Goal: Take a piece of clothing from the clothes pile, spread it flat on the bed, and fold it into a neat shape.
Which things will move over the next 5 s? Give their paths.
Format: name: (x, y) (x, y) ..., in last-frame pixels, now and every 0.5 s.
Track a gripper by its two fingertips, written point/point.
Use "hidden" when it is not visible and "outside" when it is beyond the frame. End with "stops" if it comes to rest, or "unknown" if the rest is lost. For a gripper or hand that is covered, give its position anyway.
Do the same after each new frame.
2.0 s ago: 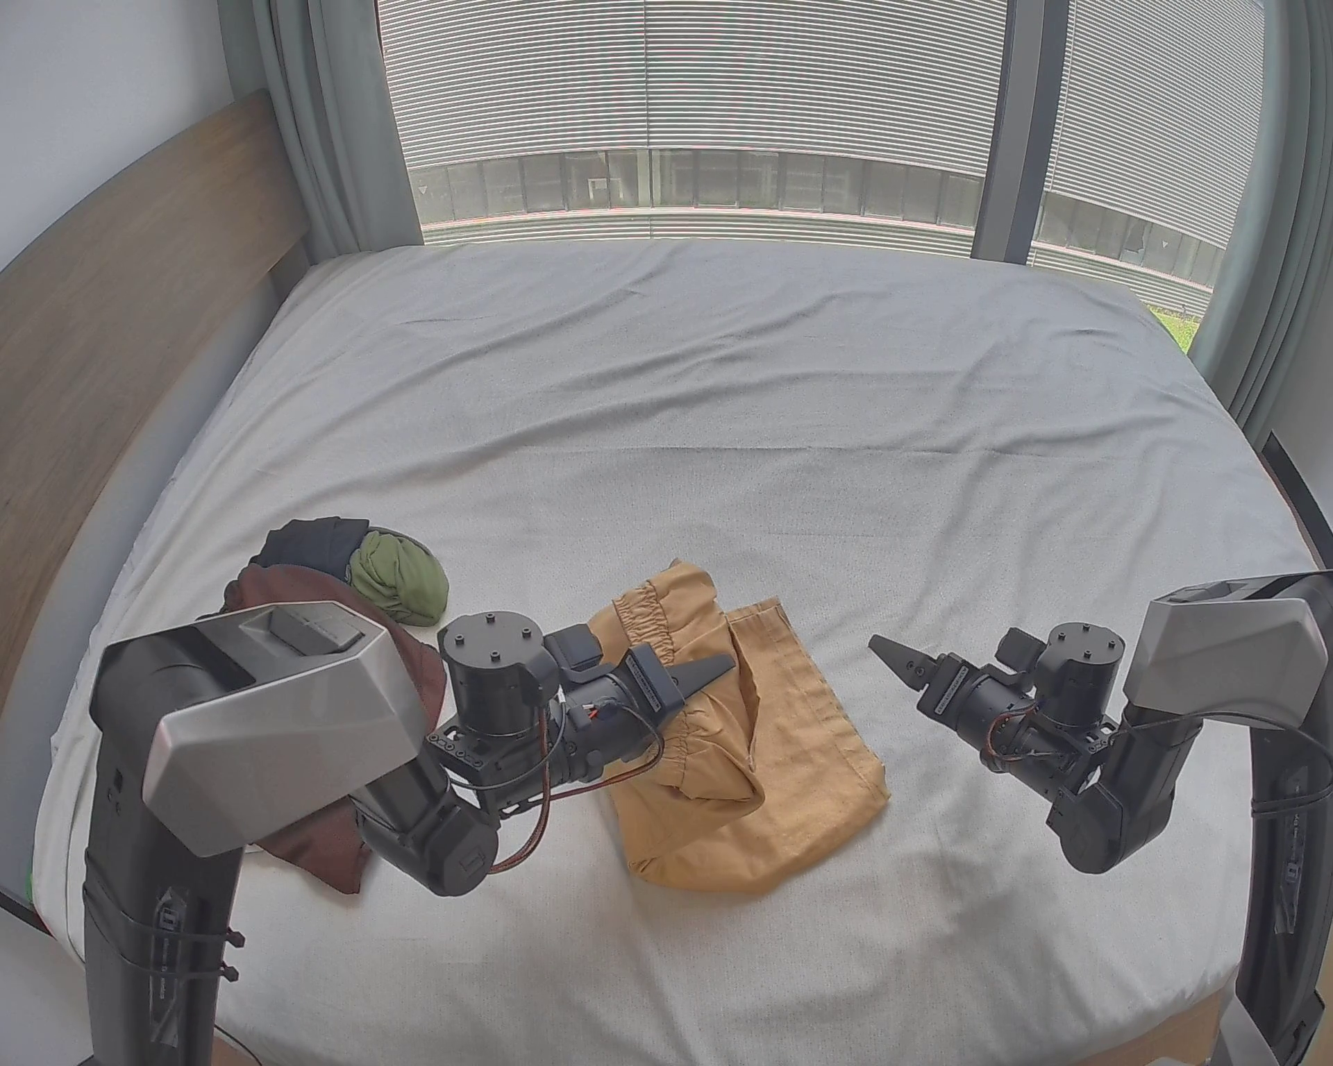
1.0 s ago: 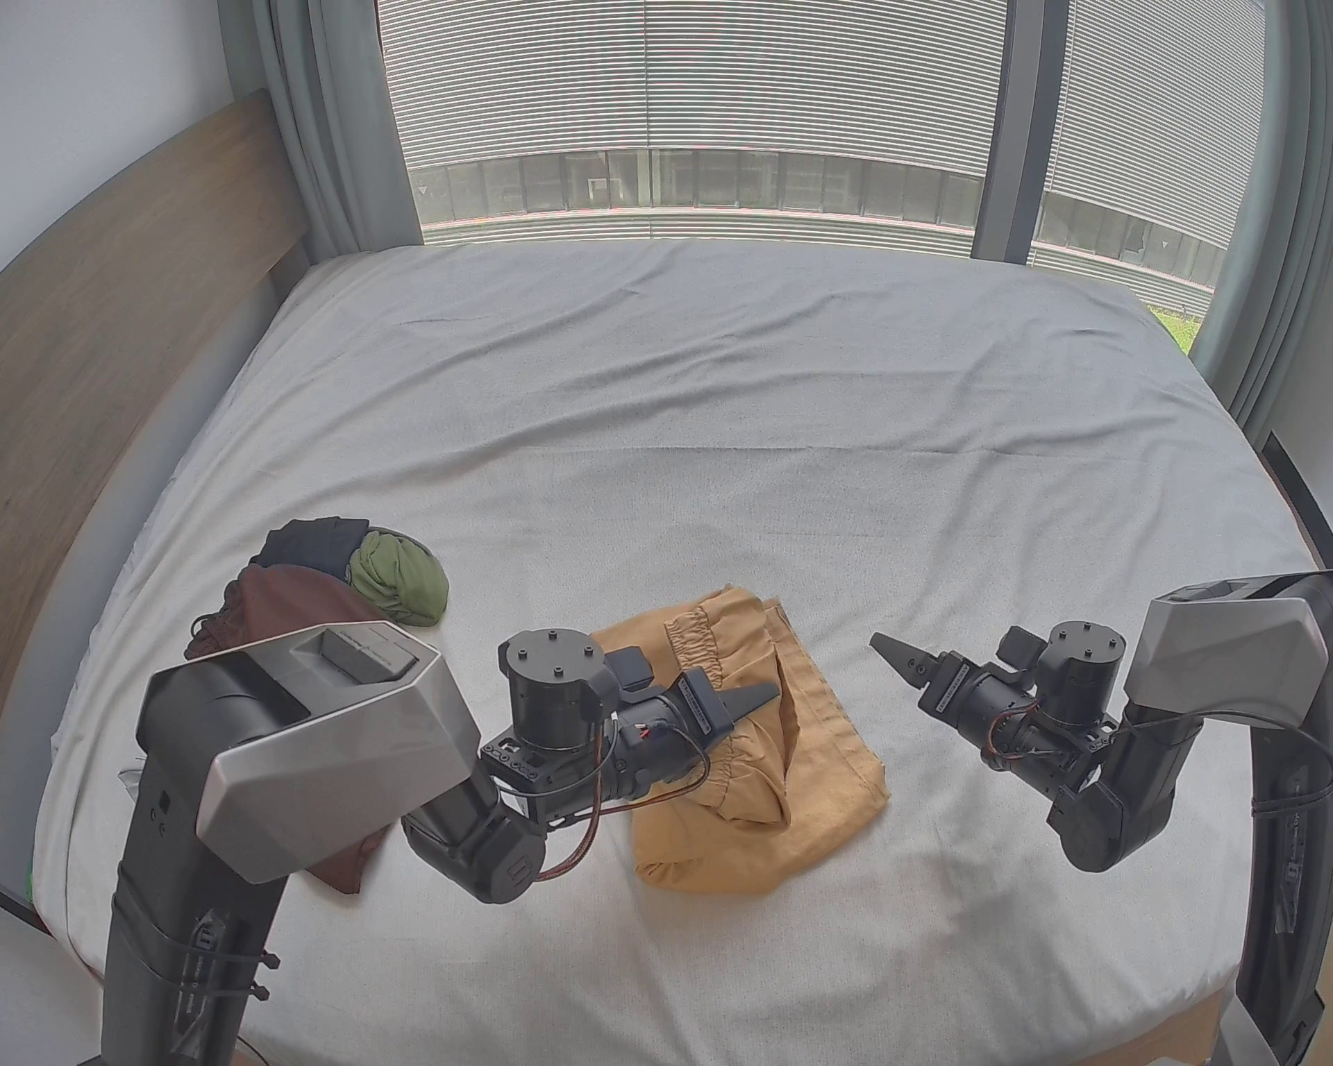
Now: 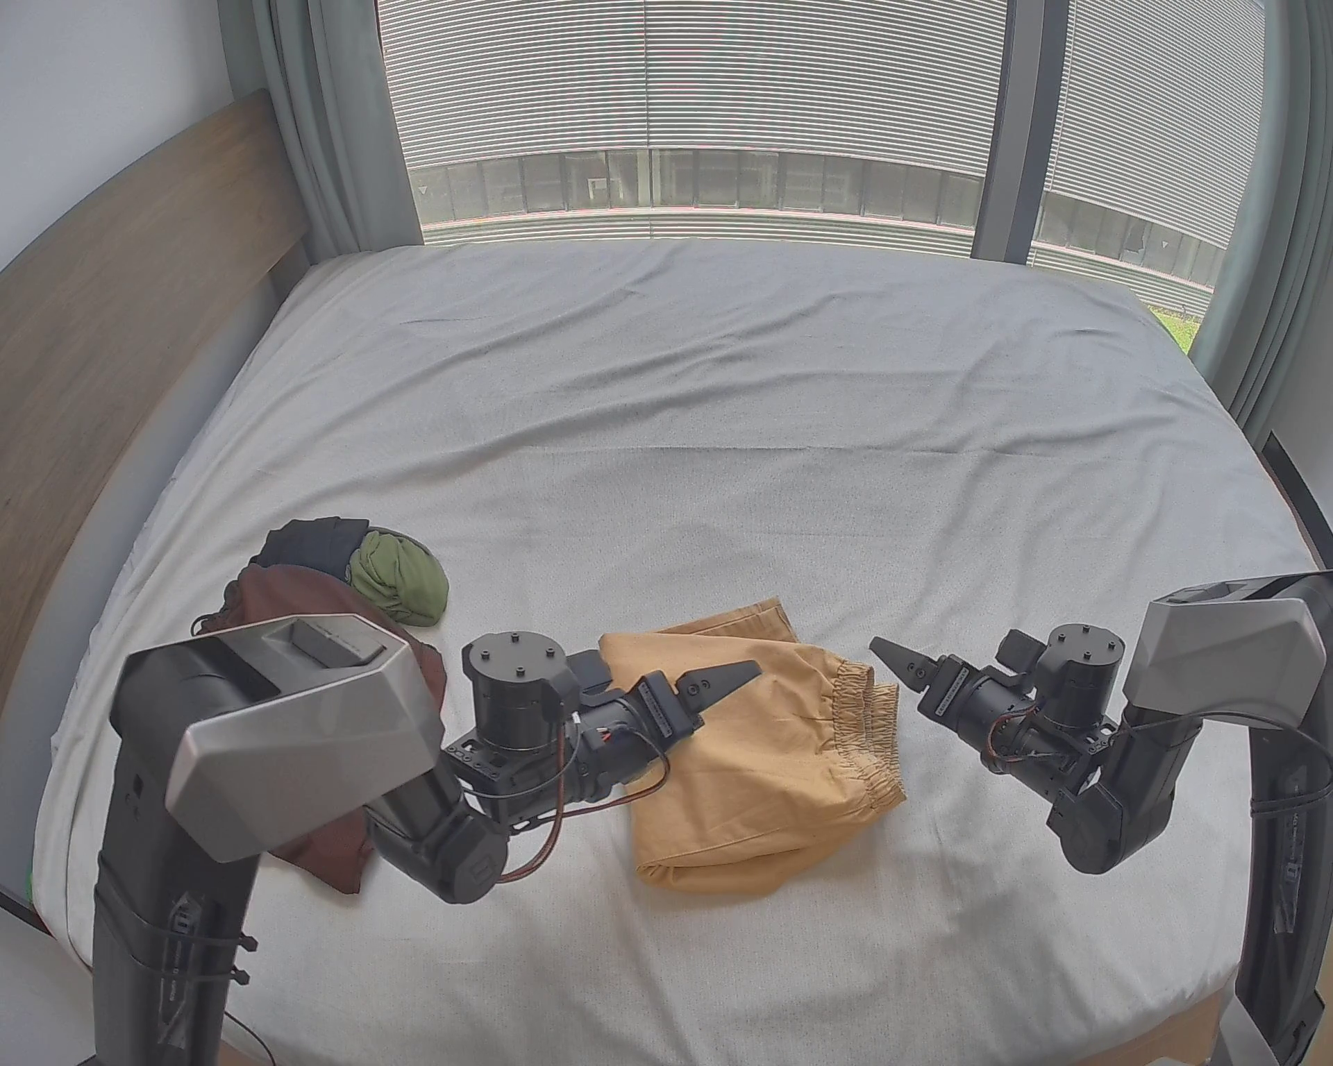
tan shorts: (744, 752) (744, 752) (744, 752) (742, 752) (741, 752) (738, 750) (734, 750) (729, 743) (736, 707) (749, 649) (753, 586)
robot's left gripper: (701, 714)/(756, 667) (607, 725)/(665, 690) (486, 736)/(540, 721) (440, 717)/(514, 750) (428, 733)/(503, 772) (428, 734)/(503, 773) stops
robot's right gripper: (878, 638)/(932, 669) (874, 659)/(929, 689) (865, 712)/(924, 740) (844, 739)/(903, 766) (806, 752)/(865, 780) (784, 740)/(840, 769) (798, 757)/(819, 768) (793, 750)/(804, 759) (788, 677)/(797, 686) (784, 589)/(792, 599) (788, 526)/(796, 538)

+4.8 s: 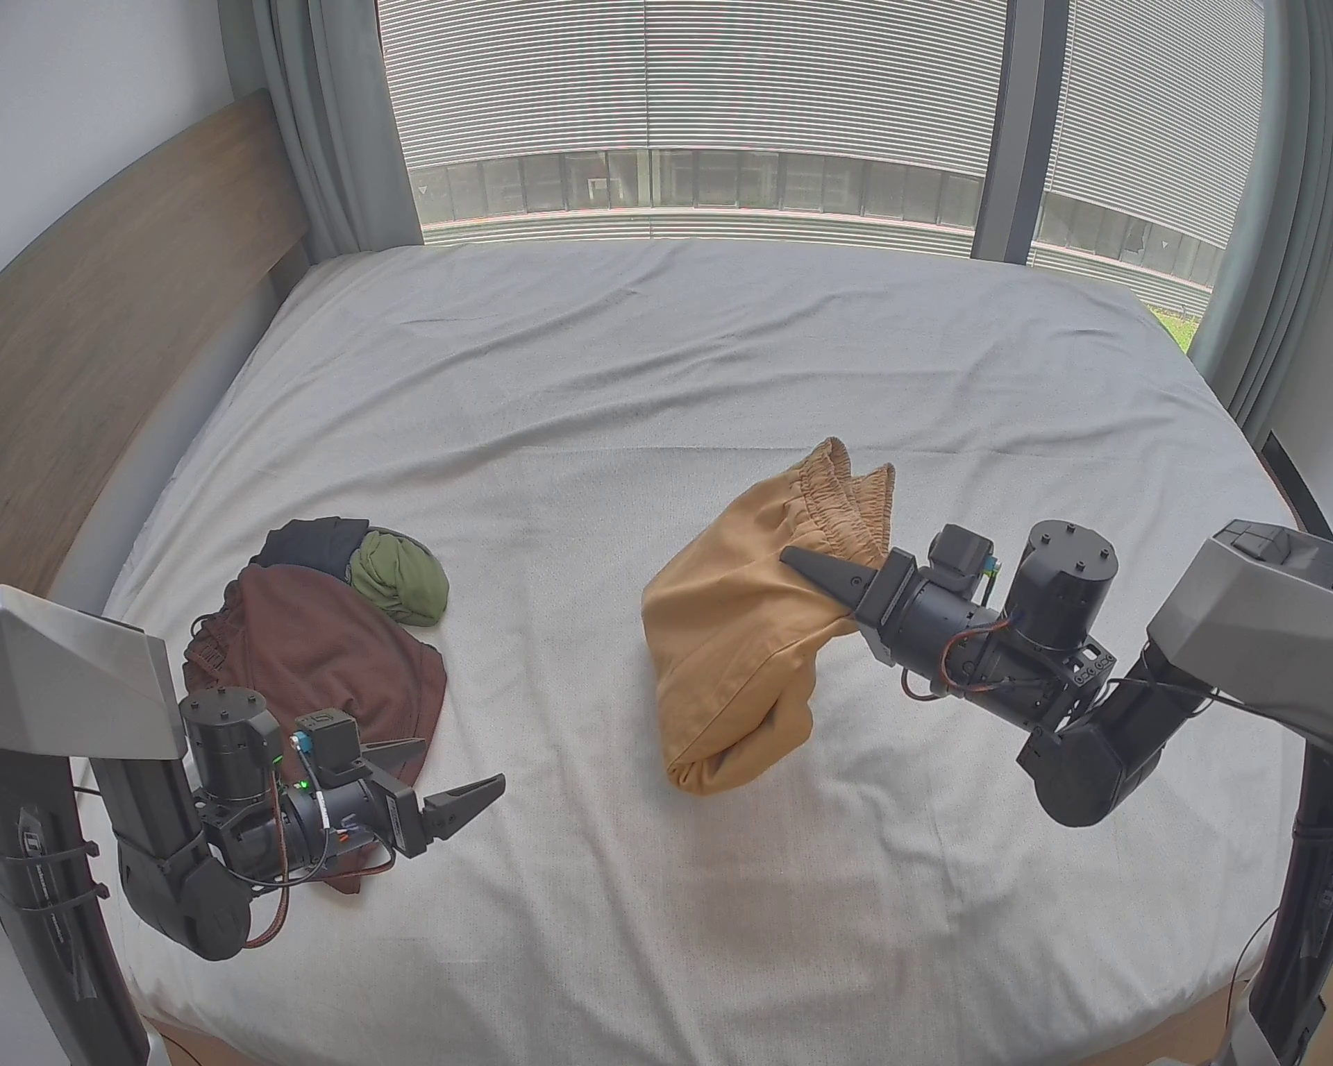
tan shorts: (754, 610) (752, 549) (755, 507) (742, 519) (724, 543) (732, 587) (745, 598) (752, 601) stops
robot's right gripper: (788, 549)/(796, 560) (783, 482)/(791, 495) (785, 435)/(793, 449) (764, 431)/(772, 444) (751, 462)/(760, 473) (784, 573)/(794, 582) (801, 602)/(810, 611) (835, 563)/(874, 604) (853, 496)/(892, 542) (783, 559)/(831, 592) (782, 603)/(829, 632)

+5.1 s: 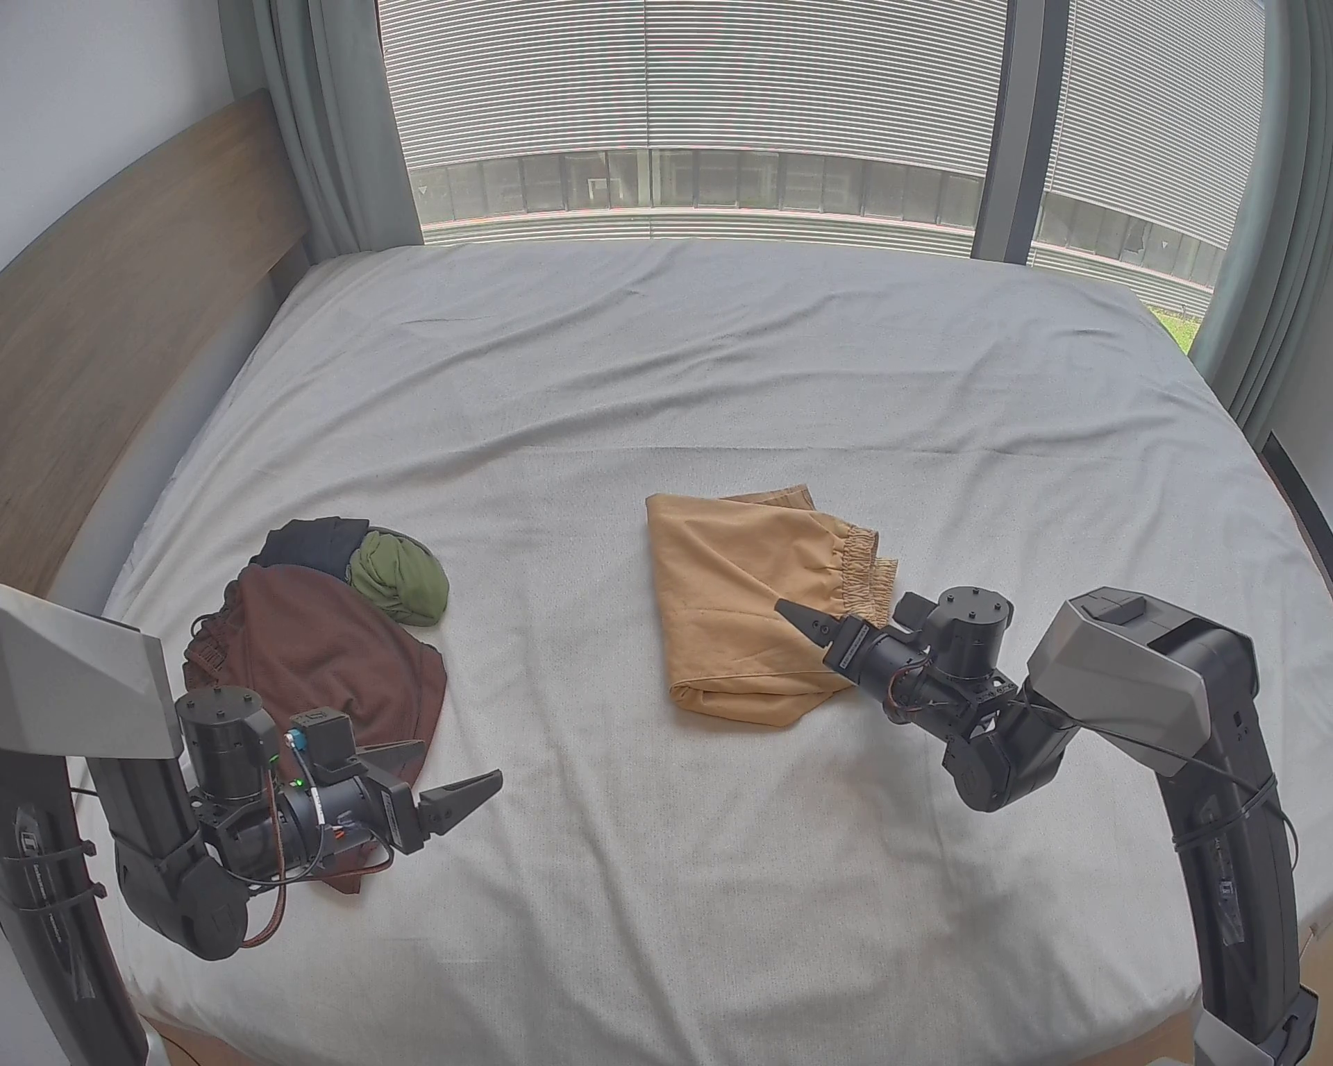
robot's left gripper: (423, 744)/(497, 776) (418, 674)/(492, 715) (327, 709)/(401, 788) (250, 832)/(323, 947) (219, 916)/(295, 1046) (175, 948)/outside (88, 894)/(183, 975) (60, 892)/(155, 947) stops
robot's right gripper: (786, 601)/(834, 632) (843, 520)/(899, 551) (984, 604)/(1047, 587) (1133, 636)/(1180, 606) (1250, 769)/(1283, 716) (1246, 905)/(1297, 843) (1274, 871)/outside (1285, 861)/outside (1275, 872)/outside (1271, 877)/outside (1265, 882)/(1328, 837)

